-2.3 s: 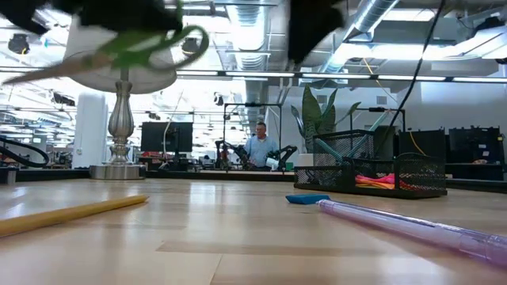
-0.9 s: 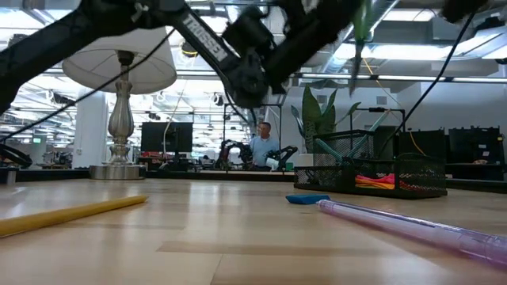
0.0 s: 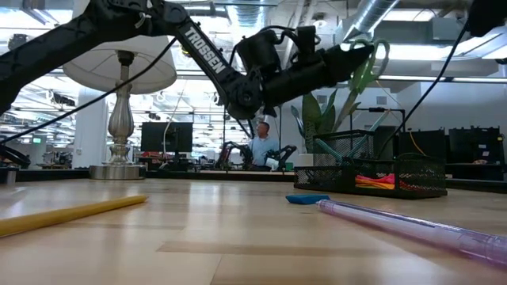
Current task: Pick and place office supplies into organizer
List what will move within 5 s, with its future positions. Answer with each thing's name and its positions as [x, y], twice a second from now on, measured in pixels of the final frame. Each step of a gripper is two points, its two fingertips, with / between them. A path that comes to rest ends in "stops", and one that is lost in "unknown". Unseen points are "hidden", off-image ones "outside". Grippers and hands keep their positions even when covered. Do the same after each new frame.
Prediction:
green scissors: [360, 79] [356, 113] [352, 121] [356, 121] [370, 122] stops
robot's left gripper: [372, 44]/[372, 44] [359, 79]/[360, 79] [359, 93]/[363, 90] [359, 37]/[363, 31] outside outside outside [143, 39]/[128, 37] [140, 82]/[125, 82] [143, 103]/[127, 102] [105, 132]/[86, 133]
robot's right gripper: [472, 33]/[476, 37] [456, 39]/[461, 42] [458, 38]/[461, 42] [467, 31]/[469, 36] outside/[502, 12] [483, 61]/[494, 69] [411, 37]/[422, 55] [463, 93]/[483, 111] outside outside [388, 111]/[403, 124]

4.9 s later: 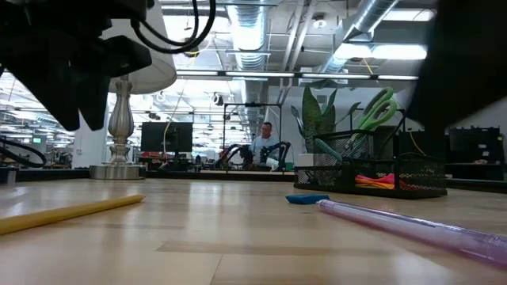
translucent purple pen: [420, 229] [420, 229] [416, 221] [412, 214] [408, 213] [408, 213] [374, 211] [398, 210] [436, 227] [433, 227] [430, 227]
robot's left gripper: [100, 131]/[81, 131] [118, 129]/[100, 131] [118, 129]/[100, 131] [121, 129]/[105, 130] [131, 124]/[116, 125] [144, 123]/[132, 124] [150, 123]/[137, 125] [149, 123]/[136, 125] stops
robot's right gripper: [414, 126]/[428, 136] [387, 219]/[402, 221] [402, 234]/[413, 229] [497, 282]/[498, 267] outside outside [425, 262]/[426, 260] [456, 198]/[456, 198] [457, 159]/[455, 159] outside/[495, 168] outside

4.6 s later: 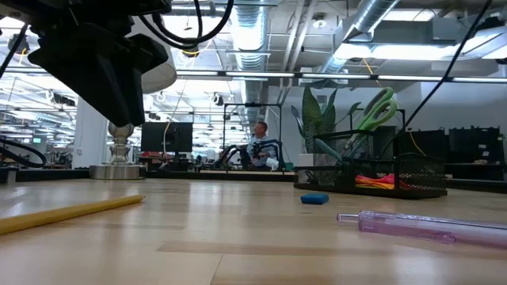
translucent purple pen: [432, 227] [430, 227] [429, 227] [405, 166] [382, 104] [373, 69] [375, 89] [358, 134] [344, 150] stops
robot's left gripper: [141, 125]/[128, 126] [145, 124]/[133, 124] [152, 120]/[141, 120] [154, 119]/[143, 119] [171, 109]/[159, 109] [173, 108]/[159, 110] [172, 108]/[158, 110] [174, 109]/[160, 111] [172, 110]/[157, 113] [113, 137]/[98, 140] outside
robot's right gripper: outside outside outside outside [457, 138]/[457, 138] [398, 41]/[400, 43] [382, 80]/[385, 80] [363, 123]/[366, 123] [352, 111]/[356, 113] [342, 39]/[347, 45] outside

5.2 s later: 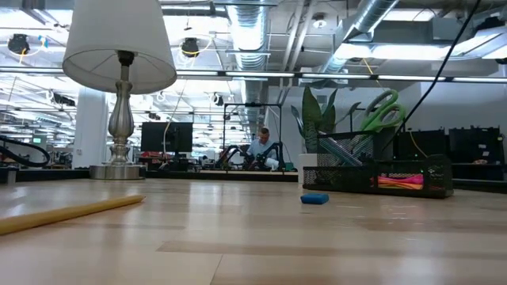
orange and black pen: hidden hidden hidden hidden hidden hidden [98, 132] [276, 14] [324, 66] [368, 89] [364, 118]
robot's left gripper: outside outside outside outside outside outside [162, 116]/[162, 117] outside [331, 23]/[331, 23] [378, 47]/[378, 47] [378, 106]/[378, 106]
robot's right gripper: outside outside/[205, 31] outside outside outside outside outside outside outside outside outside

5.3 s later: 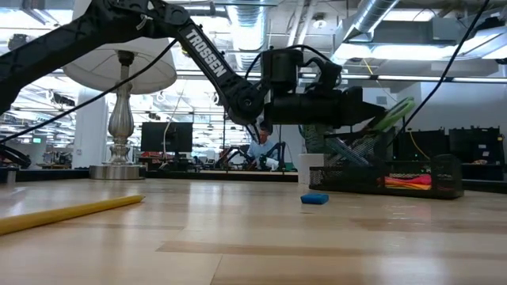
robot's left gripper: [384, 110]/[384, 110] [384, 113]/[385, 113] [386, 108]/[394, 105] [348, 36]/[351, 32] outside outside outside outside/[5, 60] outside outside [79, 121]/[95, 106]
robot's right gripper: outside outside outside outside [277, 1]/[282, 22] [187, 37]/[184, 51] [204, 33]/[191, 41] [198, 41]/[189, 48] [198, 48]/[191, 60] [200, 55]/[193, 67] [201, 58]/[193, 70]

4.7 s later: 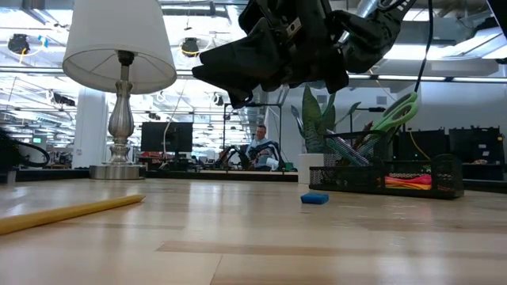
robot's left gripper: [2, 172]/[11, 166] [92, 121]/[109, 106] [96, 136]/[115, 124] [104, 125]/[121, 113] [107, 122]/[126, 113] [57, 167]/[79, 161] outside outside/[31, 208] [10, 222]/[38, 221] [48, 203]/[72, 202] [60, 243]/[84, 243]

